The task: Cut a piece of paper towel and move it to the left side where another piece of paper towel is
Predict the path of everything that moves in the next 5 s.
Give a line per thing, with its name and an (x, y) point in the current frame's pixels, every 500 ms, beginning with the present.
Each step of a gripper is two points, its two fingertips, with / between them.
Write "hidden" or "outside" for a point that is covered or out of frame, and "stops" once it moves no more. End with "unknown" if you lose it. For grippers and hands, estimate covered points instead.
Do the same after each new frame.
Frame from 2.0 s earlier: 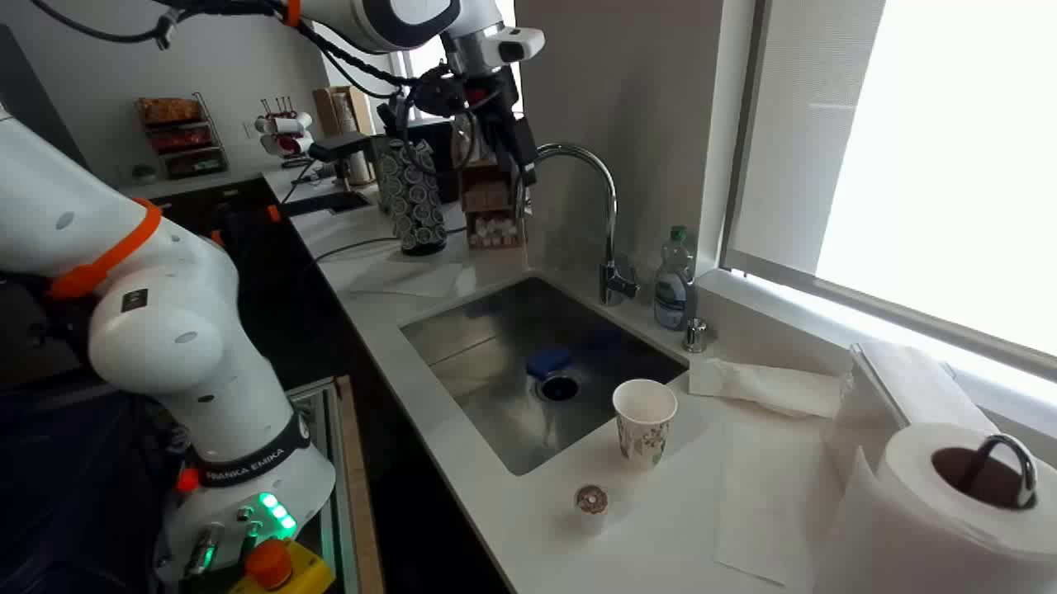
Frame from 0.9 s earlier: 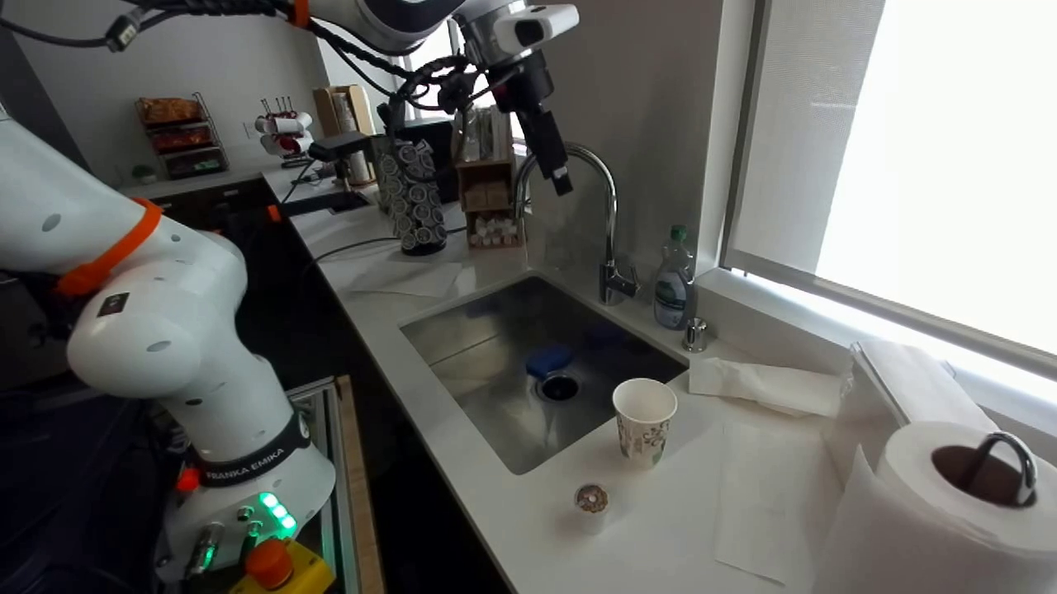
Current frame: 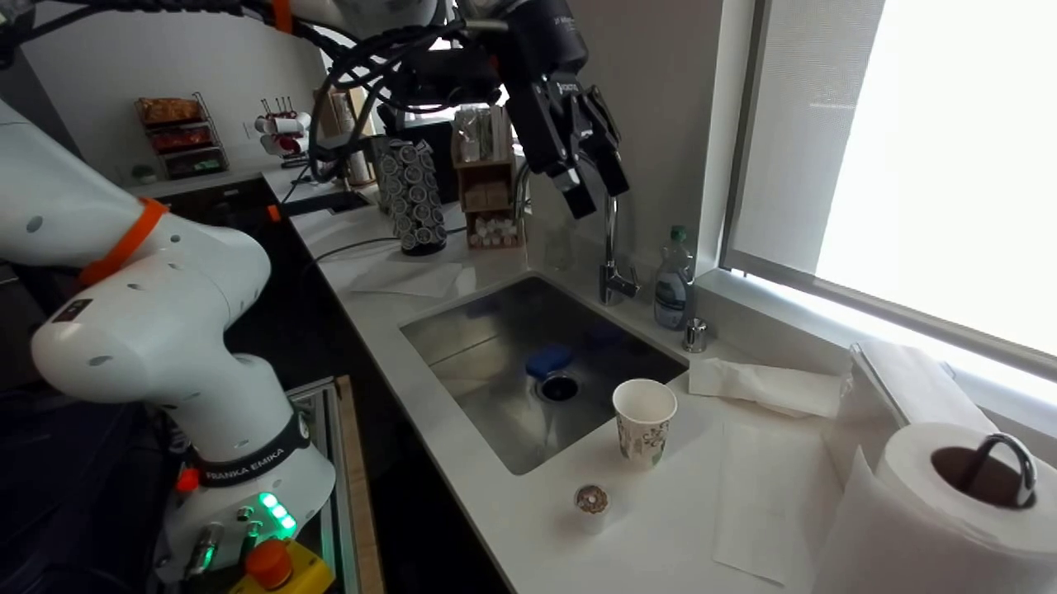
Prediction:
gripper: (591, 213)/(621, 194) (590, 212)/(622, 193) (603, 229)/(648, 206) (678, 325)/(758, 285) (778, 397)/(866, 346) (764, 462)/(861, 425) (759, 472)/(862, 440) (769, 473)/(869, 439) (785, 498)/(865, 472) (828, 501)/(858, 489) (864, 476)/(865, 475)

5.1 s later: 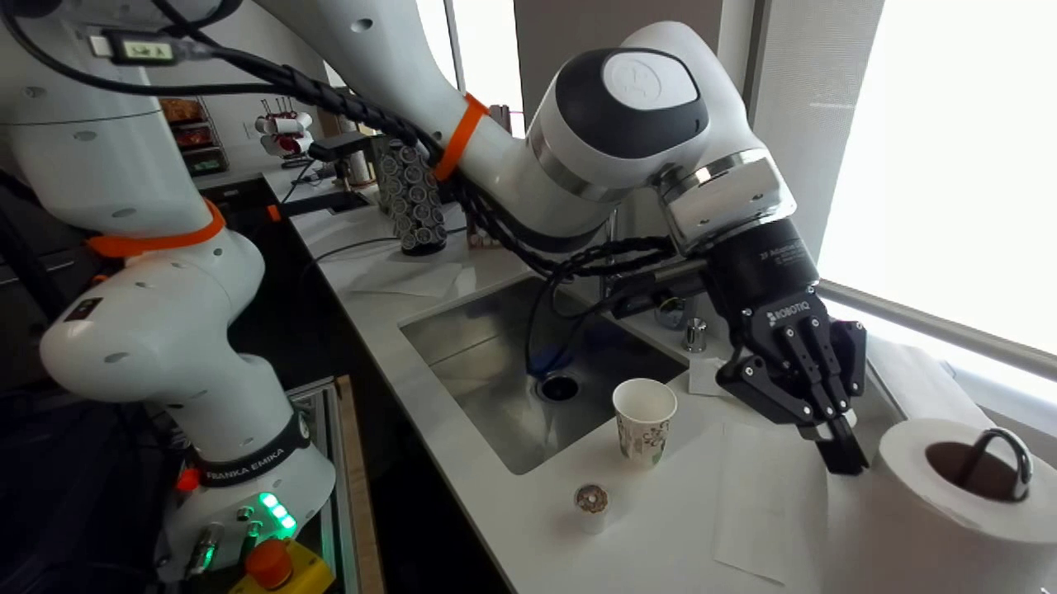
white paper towel sheet: (851, 546) (808, 541) (806, 531) (826, 518) (844, 507) (801, 511) (695, 525) (676, 525) (724, 514) (771, 504) (819, 458)
gripper: (855, 471)/(856, 471) (810, 462)/(811, 461) (802, 453)/(803, 452) (841, 414)/(841, 414) (878, 396)/(878, 396) (839, 402)/(839, 401) (744, 441)/(744, 441) (701, 436)/(702, 435) (764, 450)/(764, 449) (813, 401)/(813, 400) (846, 330)/(846, 329)

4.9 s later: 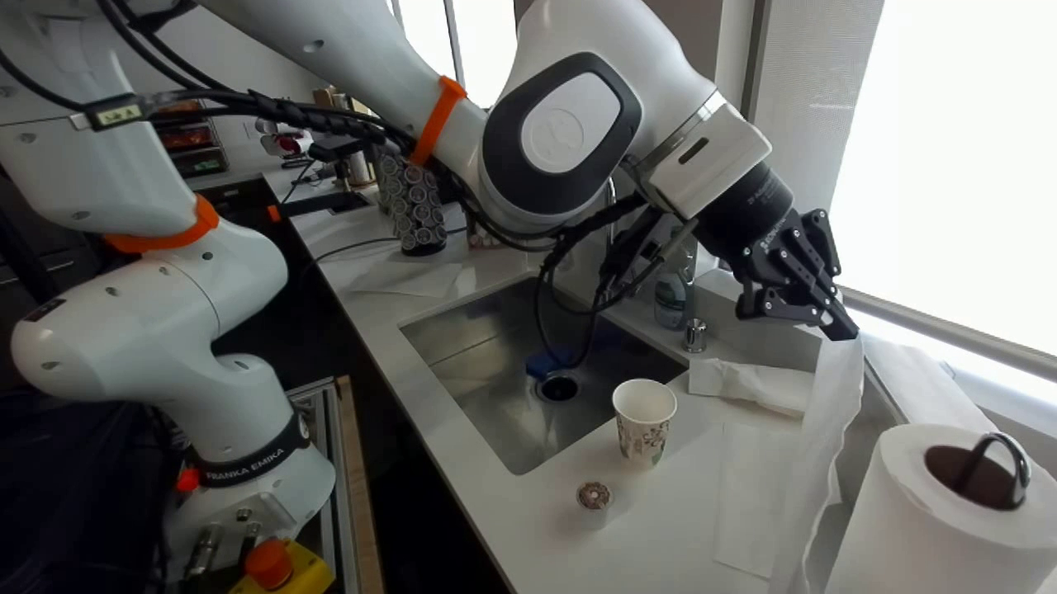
white paper towel sheet: (819, 462) (816, 430) (796, 389) (774, 390) (753, 391) (739, 402) (744, 442) (753, 476) (758, 484) (762, 491) (765, 496)
gripper: (846, 336)/(846, 335) (826, 293)/(826, 293) (786, 259)/(786, 259) (740, 253)/(740, 252) (727, 268)/(727, 268) (731, 277)/(731, 276) (732, 291)/(744, 269) (707, 329)/(768, 289) (734, 332)/(806, 288) (768, 363)/(850, 319) (811, 413)/(899, 377)

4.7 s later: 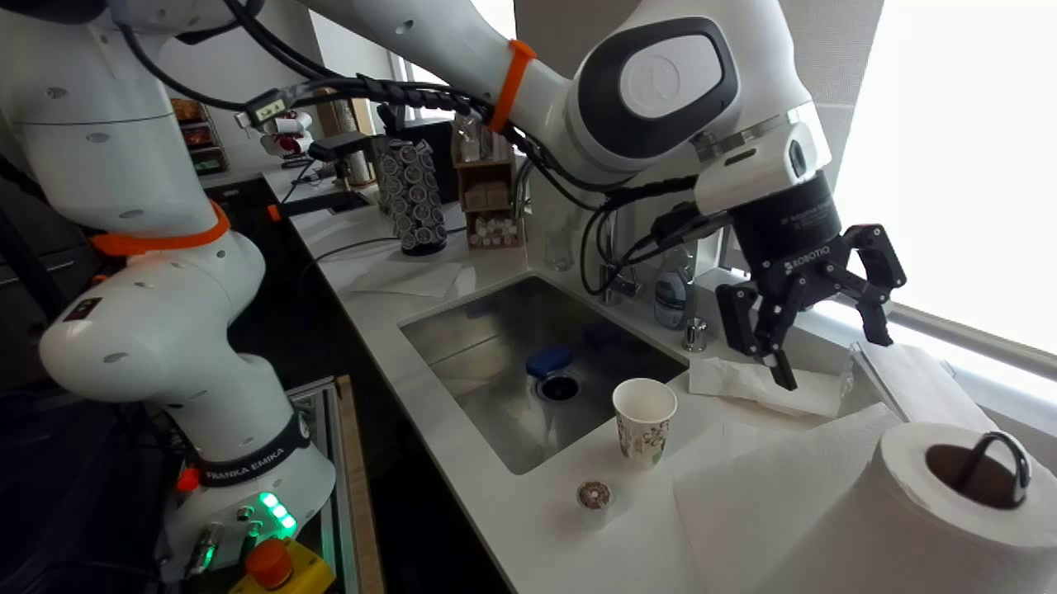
gripper: (792, 388)/(879, 347) (826, 436)/(919, 406) (872, 470)/(954, 448) (923, 459)/(947, 453) (929, 428)/(929, 428) (888, 452)/(943, 444) (850, 436)/(962, 426) (855, 459)/(948, 453) (870, 474)/(925, 471) (920, 451)/(921, 451) (940, 424)/(941, 424)

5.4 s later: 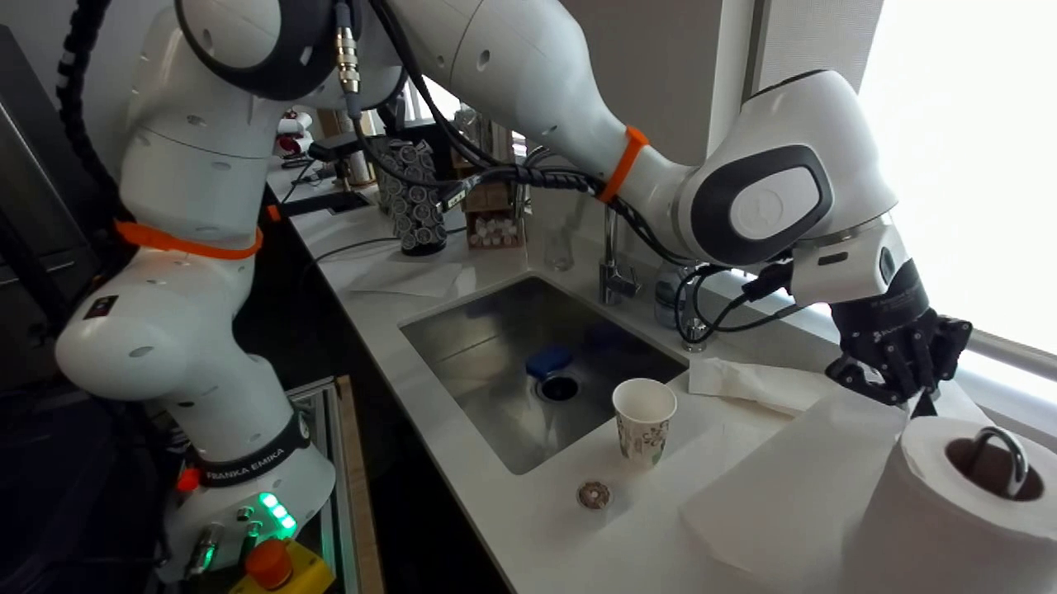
white paper towel sheet: (793, 485) (797, 457) (776, 415) (728, 365) (718, 369) (714, 374) (726, 382) (760, 348) (785, 326) (766, 296) (712, 235)
gripper: (927, 426)/(928, 426) (921, 401)/(922, 400) (824, 308)/(825, 308) (746, 274)/(747, 273) (758, 295)/(758, 295) (759, 301)/(759, 301) (770, 316)/(770, 315) (797, 255)/(797, 255) (801, 204)/(801, 204) (799, 214)/(799, 214) (734, 148)/(734, 147)

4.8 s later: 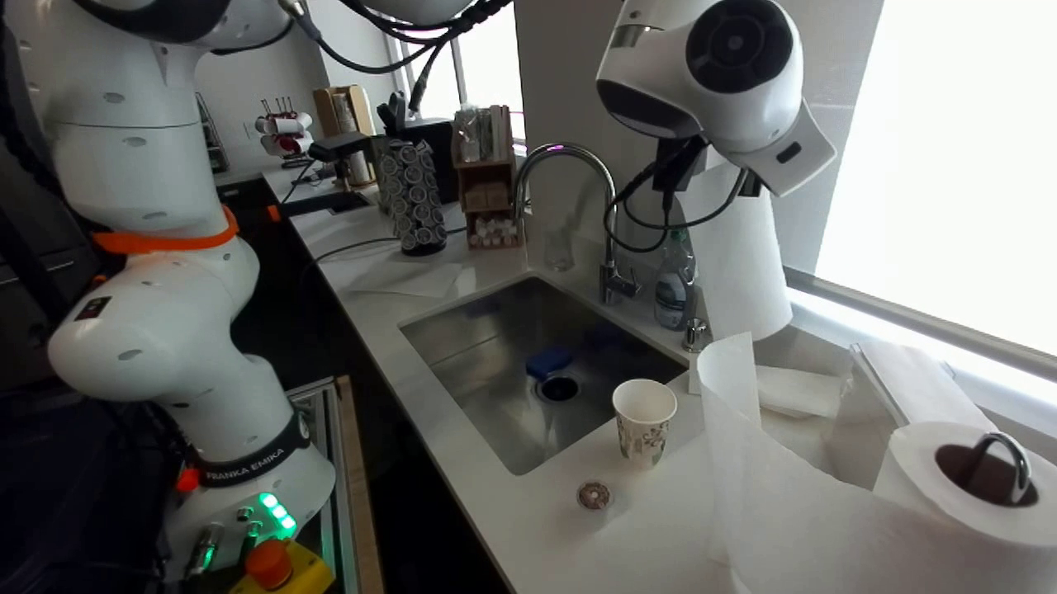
white paper towel sheet: (737, 252) (675, 208) (598, 189) (538, 182) (512, 171) (483, 160) (469, 158) (469, 163) (466, 176) (462, 190) (459, 200)
gripper: (758, 168)/(758, 167) (693, 123)/(693, 122) (599, 109)/(599, 109) (554, 106)/(554, 106) (545, 102)/(545, 102) (493, 95)/(493, 95) (475, 83)/(475, 83) (479, 93)/(479, 92) (471, 111)/(471, 111) (475, 131)/(475, 131) (470, 145)/(470, 145)

